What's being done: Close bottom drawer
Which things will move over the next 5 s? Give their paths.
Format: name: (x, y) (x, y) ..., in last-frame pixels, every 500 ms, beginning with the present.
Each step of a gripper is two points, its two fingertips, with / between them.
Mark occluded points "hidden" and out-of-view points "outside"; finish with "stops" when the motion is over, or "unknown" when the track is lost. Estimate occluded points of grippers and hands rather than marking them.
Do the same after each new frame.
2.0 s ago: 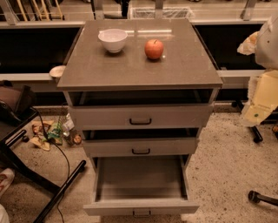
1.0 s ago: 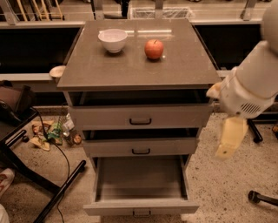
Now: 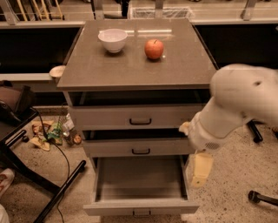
robot gripper with yellow fingers: (179, 129)/(196, 186) (164, 151)/(182, 205) (154, 171)/(171, 220) (154, 174)/(171, 220) (156, 181)/(172, 221) (158, 190)/(173, 221) (160, 199)/(175, 221) (161, 207)/(172, 221) (162, 214)/(169, 221) (163, 218)/(167, 221) (165, 216)/(168, 221)

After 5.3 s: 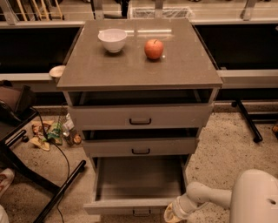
gray drawer with black handle: (141, 185) (141, 184) (141, 184) (141, 182) (141, 178) stops
robot gripper with yellow fingers: (166, 214)/(169, 220) (165, 212)/(170, 221) (163, 210)/(171, 221) (162, 206)/(174, 221) (163, 197)/(177, 221) (163, 202)/(178, 221) (164, 210)/(174, 221) (166, 216)/(169, 221) (166, 215)/(169, 221) (166, 214)/(168, 219) (166, 210)/(168, 214)

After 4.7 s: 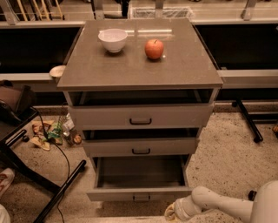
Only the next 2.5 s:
gray drawer with black handle: (141, 176) (141, 176) (141, 175) (141, 174) (141, 170) (140, 165)
robot gripper with yellow fingers: (165, 214)/(168, 218) (166, 208)/(168, 212) (166, 201)/(168, 207) (166, 195)/(168, 203) (163, 187)/(168, 203) (163, 175)/(172, 205)

